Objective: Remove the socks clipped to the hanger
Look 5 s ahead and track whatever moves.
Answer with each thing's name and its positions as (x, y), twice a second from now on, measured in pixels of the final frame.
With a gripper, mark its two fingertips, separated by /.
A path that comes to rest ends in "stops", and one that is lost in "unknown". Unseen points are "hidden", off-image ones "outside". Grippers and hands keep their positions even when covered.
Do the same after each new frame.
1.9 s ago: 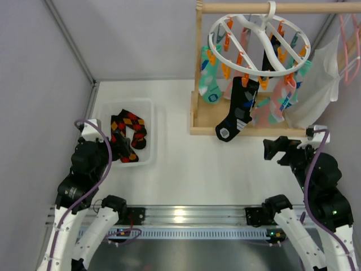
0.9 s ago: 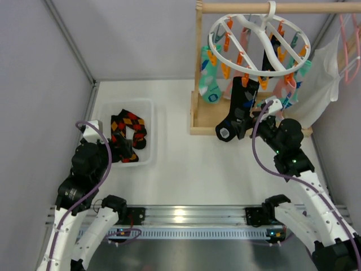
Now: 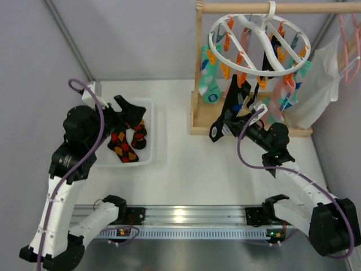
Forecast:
black sock with blue and grey marks: (231, 108) (224, 107) (216, 107) hidden hidden hidden (202, 128) (193, 140) (174, 129) (129, 105) (121, 121)
pink patterned sock: (276, 103) (274, 104) (266, 105) (263, 105) (261, 106) (260, 106) (257, 106) (258, 107) stops
mint green patterned sock: (292, 88) (292, 88) (286, 95) (284, 97) (283, 98) stops
black sock with blue and grey marks: (267, 66) (269, 66) (276, 63) (282, 60) (284, 59) (284, 60) (285, 65) (277, 67) (271, 69) stops
pink patterned sock: (239, 65) (241, 62) (253, 60) (256, 59) (257, 59) (258, 59) (261, 58) (252, 62) (243, 62) stops
mint green patterned sock: (209, 75) (210, 75) (213, 65) (215, 62) (215, 62) (213, 61) (214, 60) (212, 62) (210, 66) stops
robot's left gripper: (127, 114)/(145, 109) (173, 85)/(199, 88) (198, 74)/(225, 81) (209, 72)/(232, 80) (208, 68)/(227, 75) (211, 67)/(223, 71) (216, 68)/(222, 69) (193, 73)/(218, 78) (109, 97)/(137, 88) (85, 115)/(113, 105) (104, 117)/(131, 111)
robot's right gripper: (224, 120)/(226, 118) (214, 120)/(214, 120) (201, 119)/(202, 118) (195, 116)/(195, 116) (191, 115)/(191, 115) (189, 115)/(190, 115) (190, 127)/(190, 127) (194, 135)/(194, 135) (173, 128)/(173, 128) (125, 108)/(126, 106) (144, 125)/(156, 111)

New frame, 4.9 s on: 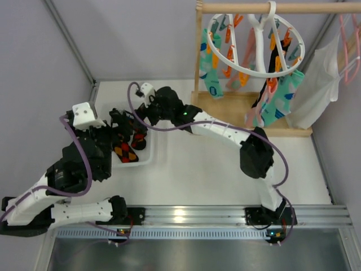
pink patterned sock: (261, 107) (261, 107) (261, 107) (261, 106) (262, 103) (255, 109) (248, 117) (245, 121) (245, 122) (245, 122) (244, 129)
black sock with blue and grey marks: (272, 69) (272, 69) (272, 69) (272, 69) (273, 70) (275, 69) (278, 68) (281, 68) stops
pink patterned sock: (244, 62) (245, 62) (245, 62) (245, 62) (245, 64) (250, 63) (255, 60) (261, 58) stops
robot's left gripper: (98, 117)/(125, 111) (154, 116)/(176, 116) (158, 125)/(179, 127) (160, 127)/(181, 130) (164, 112)/(185, 116) (206, 75)/(230, 84) (244, 82)/(268, 92) (250, 78)/(274, 87) (251, 80)/(271, 87) (258, 79)/(265, 81) (260, 80)/(266, 82)
robot's right gripper: (134, 126)/(146, 111) (210, 130)/(230, 121) (242, 128)/(263, 128) (251, 118)/(268, 120) (248, 114)/(249, 114) (233, 123)/(234, 123) (233, 129)/(233, 128) (231, 133)/(232, 133) (231, 135)/(231, 134) (231, 135)/(232, 135) (233, 138)/(234, 138)

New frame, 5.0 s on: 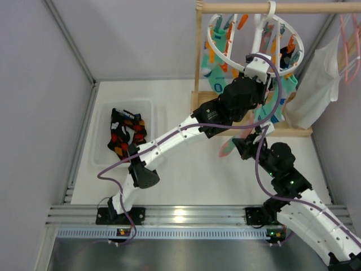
pink patterned sock: (244, 129) (235, 146) (230, 153) (208, 145) (147, 120) (120, 140) (128, 144) stops
mint green patterned sock: (276, 101) (275, 102) (275, 103) (277, 103) (277, 103) (277, 103) (277, 103) (277, 103) (277, 103) (277, 103) (261, 103)
black sock with blue and grey marks: (283, 68) (283, 69) (280, 74) (275, 76) (276, 76) (276, 76) (276, 76) (276, 76) (276, 76) (276, 76) (280, 76)
pink patterned sock: (263, 56) (264, 56) (264, 59) (255, 63) stops
robot's left gripper: (260, 80)/(266, 82) (257, 81)/(263, 83) (227, 98)/(250, 107) (141, 113)/(164, 108) (88, 126)/(112, 116) (76, 131)/(102, 120) (98, 132)/(123, 126) (120, 135)/(144, 135) (123, 143)/(146, 144) (129, 146)/(151, 149) (133, 129)/(155, 130)
robot's right gripper: (233, 138)/(234, 138) (229, 150)/(229, 150) (227, 152)/(227, 152) (208, 145)/(208, 145) (146, 123)/(146, 122) (122, 149)/(131, 136) (176, 130)/(189, 116) (248, 122)/(271, 125) (270, 121)/(290, 128) (268, 112)/(276, 112) (246, 114)/(246, 114)

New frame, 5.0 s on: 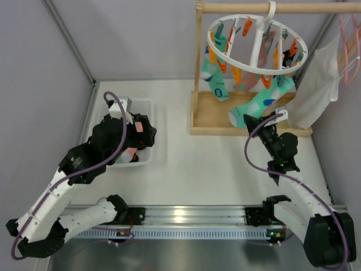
mint green patterned sock: (261, 103) (241, 108) (222, 110) (209, 107) hidden hidden hidden (208, 154) (204, 157) (172, 145) (145, 144)
black sock with blue and grey marks: (280, 76) (280, 88) (276, 99) (268, 106) (266, 107) (265, 108) (265, 108) (265, 108) (267, 106) stops
pink patterned sock: (258, 64) (268, 65) (278, 70) (289, 83) (286, 84) (287, 89) (289, 91) (288, 88) (286, 86) stops
mint green patterned sock: (215, 68) (223, 61) (235, 57) (250, 59) (254, 60) (256, 62) (257, 63) (259, 62) (250, 61) stops
robot's left gripper: (133, 129)/(155, 130) (157, 87)/(182, 89) (187, 76)/(215, 82) (204, 69)/(231, 78) (215, 70)/(240, 79) (219, 72)/(235, 78) (223, 71)/(229, 73) (225, 71)/(231, 73) (202, 75)/(227, 83) (118, 89)/(146, 84) (90, 97)/(118, 87)
robot's right gripper: (246, 114)/(246, 114) (225, 120)/(226, 120) (205, 123)/(205, 123) (195, 126)/(196, 125) (194, 126)/(194, 126) (191, 126)/(191, 126) (191, 127)/(191, 127) (202, 144)/(202, 144) (206, 152)/(206, 152) (177, 140)/(177, 139) (121, 126)/(122, 124)

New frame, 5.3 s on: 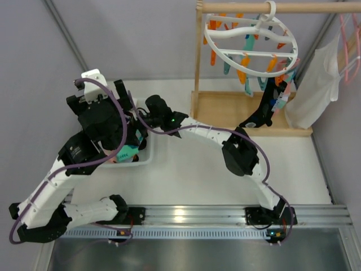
black sock with blue and grey marks: (267, 106) (267, 106) (267, 106) (266, 105) (262, 104) (252, 104) (233, 106) (218, 106) (209, 108) hidden hidden
pink patterned sock: (285, 85) (285, 85) (285, 85) (285, 85) (285, 85) (281, 88) (274, 98) (268, 105) (260, 105) (256, 105) (256, 105)
mint green patterned sock: (249, 62) (249, 62) (249, 62) (249, 62) (249, 62) (248, 62) (255, 62) (272, 65) (276, 72) (278, 83) (277, 82)
robot's left gripper: (88, 99)/(116, 89) (134, 101)/(160, 101) (149, 126)/(171, 132) (144, 142)/(164, 150) (147, 147)/(167, 155) (145, 135)/(167, 139) (157, 86)/(183, 86) (196, 67)/(223, 74) (219, 77)/(243, 88) (217, 74)/(238, 83) (213, 67)/(231, 75)
robot's right gripper: (122, 145)/(127, 129) (171, 121)/(186, 107) (235, 124)/(258, 120) (260, 122)/(283, 126) (256, 115)/(262, 115) (238, 116)/(238, 116) (213, 122)/(213, 122) (200, 126)/(200, 126) (192, 126)/(192, 125) stops

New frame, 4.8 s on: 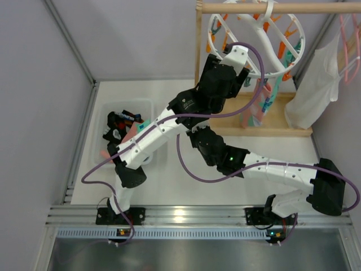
black sock with blue and grey marks: hidden hidden (219, 139) (203, 153) (173, 137) (136, 119) (131, 118) stops
pink patterned sock: (256, 105) (255, 106) (254, 106) (257, 106) (263, 105) (264, 105) (264, 105) (264, 105) (264, 105) (264, 105) (266, 103)
mint green patterned sock: (276, 82) (278, 82) (280, 87) (277, 76) (274, 71) stops
robot's left gripper: (213, 70)/(233, 78) (217, 68)/(228, 73) (221, 68)/(228, 71) (193, 67)/(218, 74) (94, 98)/(121, 89) (81, 123)/(107, 114) (87, 132)/(113, 124) (106, 140)/(130, 135) (112, 142)/(135, 139) (118, 142)/(141, 141) (121, 141)/(144, 141)
robot's right gripper: (191, 127)/(192, 126) (190, 127)/(191, 127) (195, 143)/(196, 142) (200, 153)/(201, 153) (174, 134)/(174, 133) (124, 109)/(125, 108) (136, 128)/(144, 114) (195, 136)/(207, 120) (243, 131)/(265, 133) (256, 120)/(275, 122) (255, 114)/(255, 114)

